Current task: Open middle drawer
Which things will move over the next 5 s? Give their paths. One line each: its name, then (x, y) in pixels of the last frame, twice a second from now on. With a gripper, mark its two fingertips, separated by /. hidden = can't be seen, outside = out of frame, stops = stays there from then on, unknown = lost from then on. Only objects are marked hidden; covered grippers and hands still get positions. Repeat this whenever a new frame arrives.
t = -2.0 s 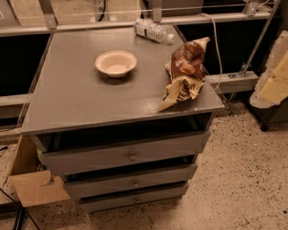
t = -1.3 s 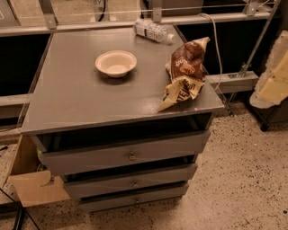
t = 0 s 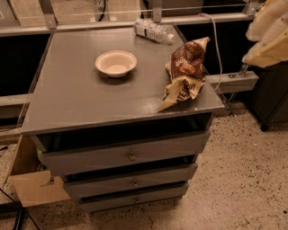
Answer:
robot gripper: (244, 61)/(249, 37) (245, 56)/(248, 41) (245, 51)/(247, 44) (245, 51)/(247, 44) (247, 63)/(251, 33) (249, 82)/(257, 17) (251, 100)/(263, 0) (250, 97)/(261, 1) (248, 94)/(259, 1) (244, 80)/(252, 18) (243, 67)/(249, 32)

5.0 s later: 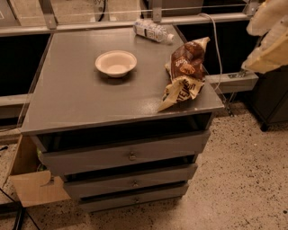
robot gripper: (243, 67)/(249, 32) (245, 54)/(247, 42) (245, 51)/(247, 44) (245, 51)/(247, 44) (245, 51)/(247, 44) (245, 57)/(248, 39) (243, 77)/(250, 26) (247, 90)/(256, 8) (253, 104)/(265, 0) stops

